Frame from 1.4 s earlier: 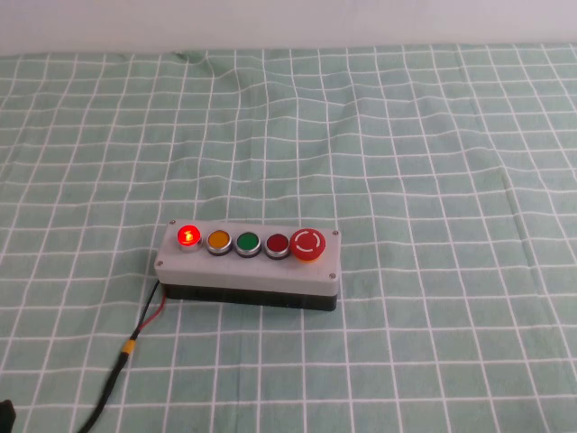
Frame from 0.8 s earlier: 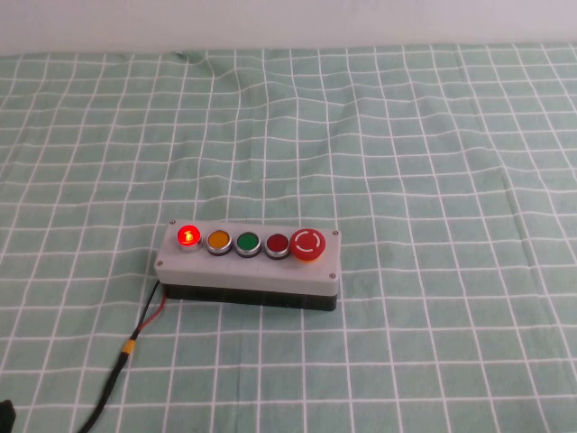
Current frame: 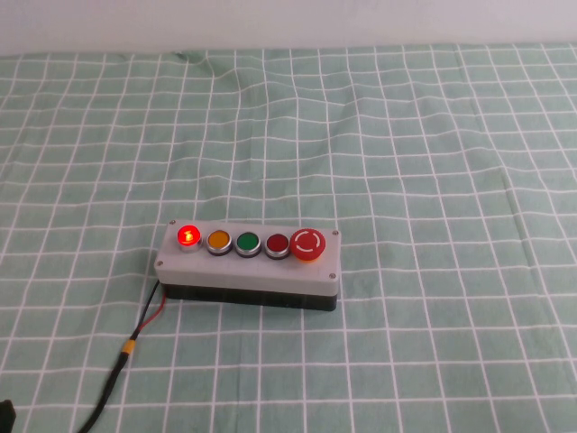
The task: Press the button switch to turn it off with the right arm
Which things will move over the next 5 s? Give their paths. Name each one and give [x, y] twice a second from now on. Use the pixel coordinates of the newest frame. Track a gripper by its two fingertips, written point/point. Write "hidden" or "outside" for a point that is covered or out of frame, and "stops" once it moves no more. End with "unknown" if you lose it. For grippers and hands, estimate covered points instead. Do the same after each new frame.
right gripper: outside outside outside outside outside [434, 110]/[431, 93] [323, 144]/[315, 128] [197, 207]/[185, 194] [166, 245]/[154, 235] [174, 168]/[164, 158] [239, 8]/[233, 2]

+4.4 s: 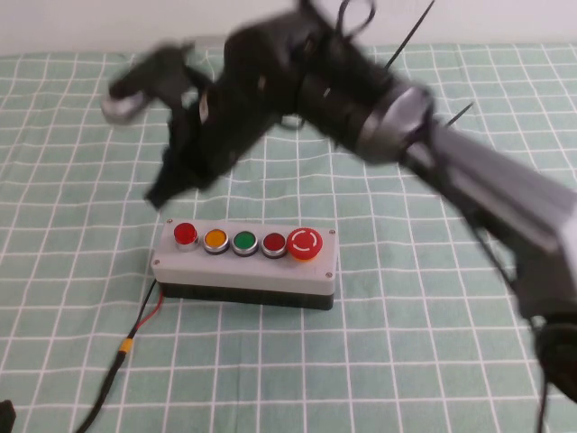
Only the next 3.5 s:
right gripper: [158, 207]/[147, 197] [239, 8]/[233, 2] outside outside outside outside outside outside

